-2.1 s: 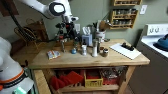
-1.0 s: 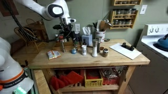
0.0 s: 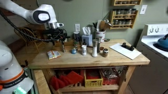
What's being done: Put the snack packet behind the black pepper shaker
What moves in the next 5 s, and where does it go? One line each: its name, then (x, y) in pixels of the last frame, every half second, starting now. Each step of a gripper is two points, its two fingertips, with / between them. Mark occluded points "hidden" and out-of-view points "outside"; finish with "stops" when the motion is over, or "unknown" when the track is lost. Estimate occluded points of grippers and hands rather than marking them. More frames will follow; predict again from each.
snack packet: (54, 55) (54, 55) (54, 55) (54, 55) (54, 55) (54, 55) (54, 55) (53, 55) (52, 56) (51, 57) (47, 55)
gripper: (63, 44)/(55, 45) (63, 44)/(55, 45) (60, 45)/(51, 47) (57, 48)/(49, 50) (57, 50)/(49, 52) (59, 51)/(51, 53) (59, 52)/(51, 54) (58, 52)/(53, 54) (57, 53)/(56, 53) (55, 53)/(55, 53) (50, 51)/(50, 51)

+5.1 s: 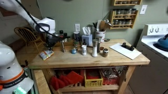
snack packet: (47, 55) (43, 50) (42, 49) (41, 49) (43, 48) (46, 44) (51, 35) (56, 30) (64, 30) (74, 30) (88, 31)
gripper: (50, 50)/(50, 50) (46, 45)/(46, 45) (43, 44)/(43, 44) (43, 44)/(43, 44) (43, 43)/(43, 43) (47, 40)/(47, 40) (53, 30)/(53, 30) (61, 24)/(60, 24) (64, 25)/(64, 25) (77, 26)/(77, 26) (92, 29)/(92, 29)

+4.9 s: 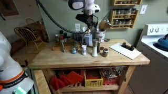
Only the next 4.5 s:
snack packet: (86, 32) (93, 31) (95, 31) (98, 33) (100, 36) (101, 41) (101, 45) stops
gripper: (89, 28)/(89, 28) (95, 29)/(95, 29) (97, 29)/(97, 29) (99, 32)/(99, 32) (100, 35)/(100, 35) (101, 36)/(101, 35) (102, 33)/(101, 30) (98, 29)/(95, 26) (89, 29)/(83, 27) (80, 31)/(72, 31)

